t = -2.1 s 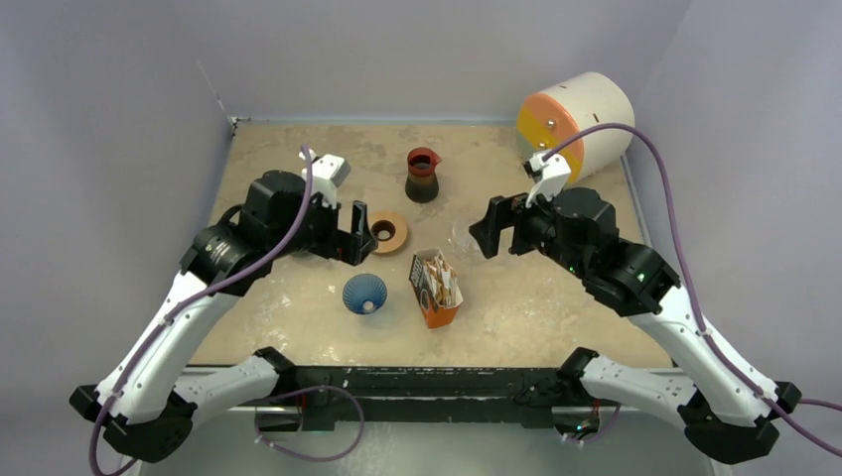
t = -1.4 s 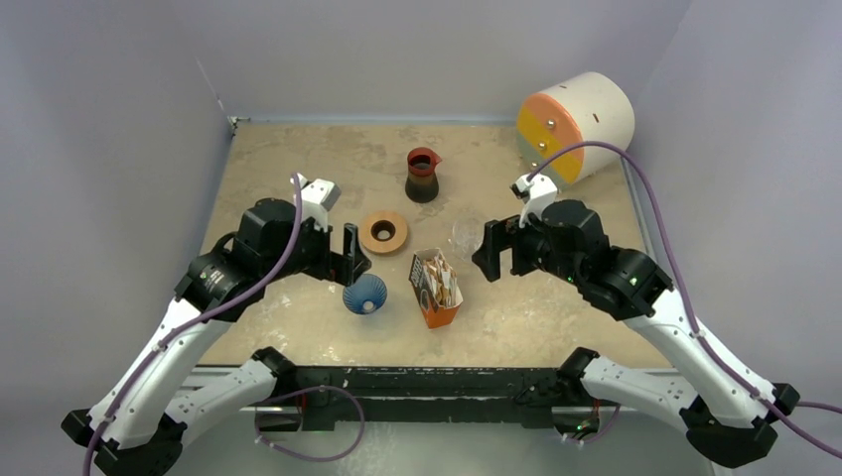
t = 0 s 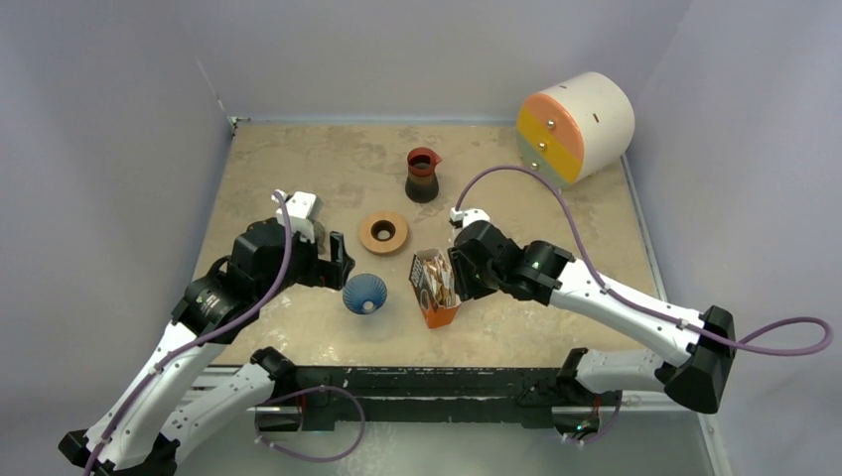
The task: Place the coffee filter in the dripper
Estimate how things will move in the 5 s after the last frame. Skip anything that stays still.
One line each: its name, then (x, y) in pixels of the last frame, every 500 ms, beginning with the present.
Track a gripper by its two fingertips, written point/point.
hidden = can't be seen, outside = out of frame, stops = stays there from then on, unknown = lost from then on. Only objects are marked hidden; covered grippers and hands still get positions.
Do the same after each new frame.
orange coffee filter box: (435, 288) (435, 288) (435, 288) (437, 288) (454, 287) (491, 282) (526, 263) (547, 237) (556, 230) stops
robot's right gripper: (456, 288)/(469, 284) (456, 293)/(464, 290) (456, 293)/(459, 292) (457, 296)/(457, 296) (470, 296)/(470, 296) (505, 300)/(505, 300) (544, 279)/(544, 279) (558, 249)/(558, 249) (566, 244)/(566, 244) (562, 242)/(567, 244) (563, 234)/(573, 239)

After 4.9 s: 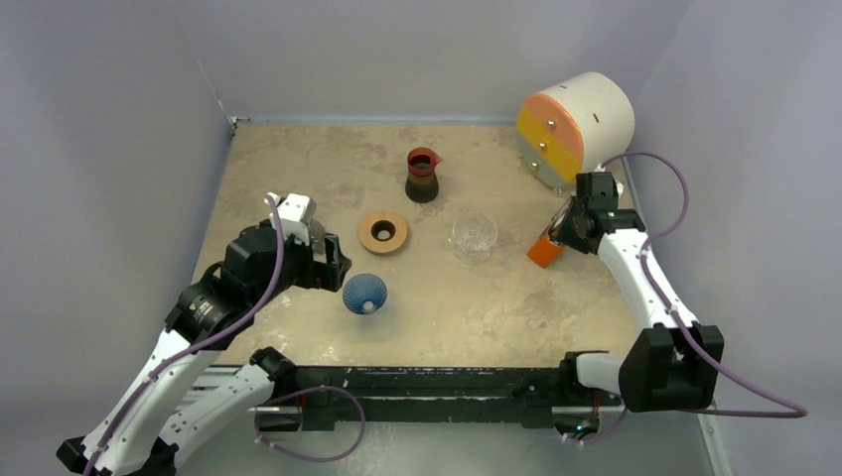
robot's left gripper: (309, 251)/(350, 262) (309, 251)/(350, 262) (311, 251)/(352, 262) (309, 250)/(351, 259) (276, 227)/(322, 220) (257, 235)/(293, 217) (260, 243)/(291, 226) (271, 239)/(292, 227) (281, 235)/(288, 231) stops
robot's right gripper: (561, 239)/(571, 243) (565, 225)/(577, 231) (529, 201)/(546, 205) (468, 219)/(492, 217) (471, 246)/(496, 243) (481, 250)/(506, 246) (483, 256)/(508, 251) (488, 263)/(513, 258) stops

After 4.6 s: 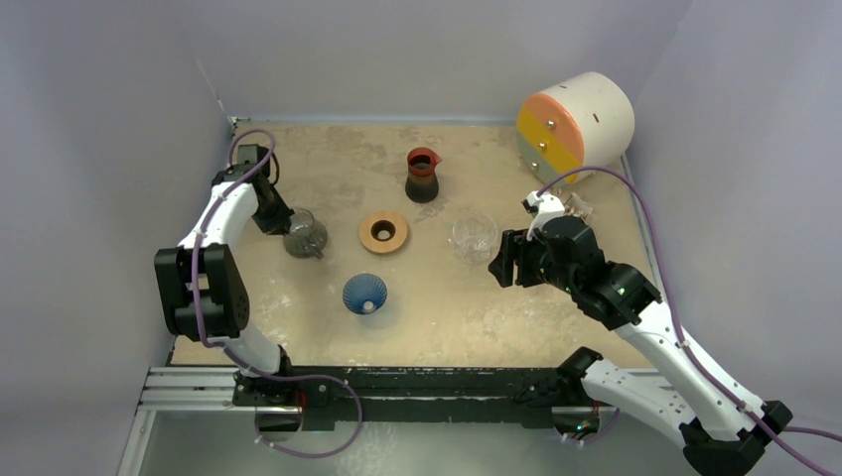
grey glass pitcher: (304, 234) (319, 225) (334, 215) (385, 224) (423, 271) (428, 295) (430, 308) stops
robot's left gripper: (285, 232)/(287, 231) (283, 230)/(285, 229) (304, 210)/(306, 209) (369, 213)/(371, 213) (407, 256)/(409, 257) (416, 280)/(417, 281) (418, 295)/(419, 296) (422, 296)/(424, 297) (417, 291)/(429, 295) (394, 252)/(425, 263) (322, 238)/(357, 244)
robot's right gripper: (491, 265)/(515, 260) (491, 265)/(515, 260) (499, 263)/(524, 257) (513, 268)/(539, 264) (531, 268)/(559, 267) (532, 274)/(560, 275) (528, 274)/(556, 275) (526, 274)/(554, 275) (523, 273)/(551, 274) (499, 255)/(528, 254) (445, 231)/(472, 228)

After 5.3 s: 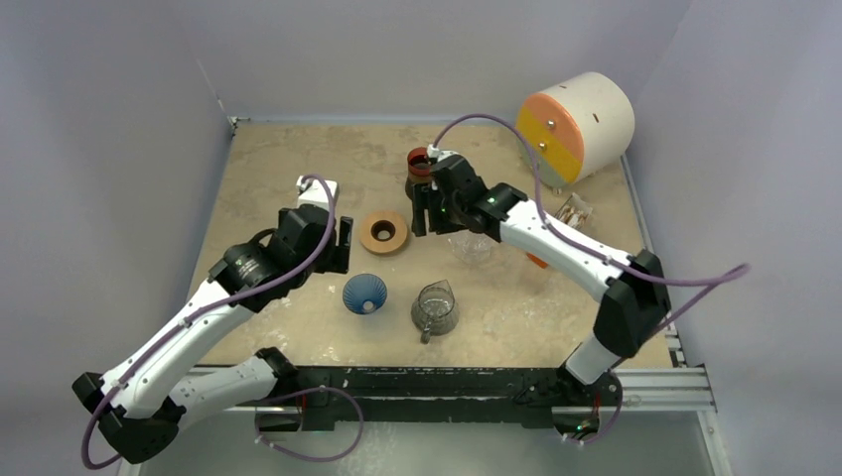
wooden ring holder: (383, 231) (383, 231) (383, 231) (383, 231) (383, 231) (383, 231) (382, 232) (382, 233) (380, 213) (405, 220) (424, 254)
robot's right gripper: (414, 228)/(441, 223) (396, 229)/(424, 226) (389, 232)/(423, 231) (385, 230)/(417, 230) (388, 230)/(413, 230) (388, 231)/(409, 231) (391, 232)/(406, 232) (391, 232)/(405, 232) (391, 212)/(406, 212) (417, 219)/(433, 218) (445, 249)/(461, 245)

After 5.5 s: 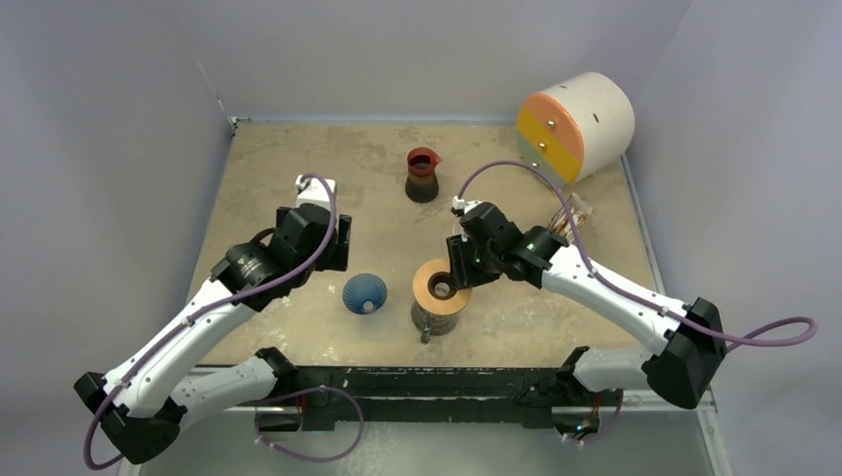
wooden ring holder: (442, 287) (435, 290) (434, 297) (435, 302) stops
robot's left gripper: (303, 242)/(340, 247) (304, 242)/(340, 247) (304, 242)/(341, 248) (305, 242)/(341, 248) (305, 242)/(341, 248) (305, 242)/(341, 248) (305, 242)/(341, 248) (305, 242)/(341, 248) (307, 243)/(343, 249) (317, 265)/(355, 266) (323, 296)/(355, 293)
robot's right gripper: (451, 282)/(466, 278) (445, 285)/(460, 281) (444, 292)/(458, 287) (446, 298)/(460, 294) (445, 297)/(460, 293) (448, 296)/(462, 293) (446, 298)/(461, 294) (441, 300)/(464, 294) (446, 289)/(476, 281) (456, 280)/(488, 272) (464, 282)/(496, 273)

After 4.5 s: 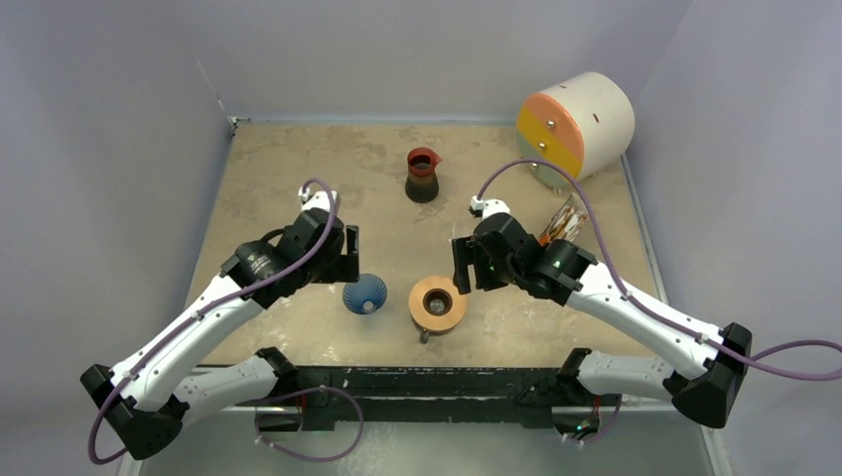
blue cone dripper: (364, 293) (364, 293) (364, 293) (366, 294) (368, 296) (375, 285) (383, 273) (393, 275) (402, 277) stops
robot's left gripper: (317, 265)/(355, 266) (323, 296)/(355, 293) (341, 302)/(357, 298) (348, 305)/(355, 303) (351, 301)/(353, 301) (349, 299)/(351, 299) (366, 276)/(368, 276) (377, 277)/(379, 277) (387, 279)/(389, 279) stops
robot's right gripper: (456, 280)/(488, 272) (464, 282)/(496, 273) (473, 291)/(505, 282) (474, 293)/(506, 284) (475, 293)/(507, 285) (474, 292)/(505, 283) (447, 279)/(475, 271) (421, 273)/(447, 264) (418, 271)/(442, 265) (422, 270)/(438, 267) (427, 272)/(430, 272)

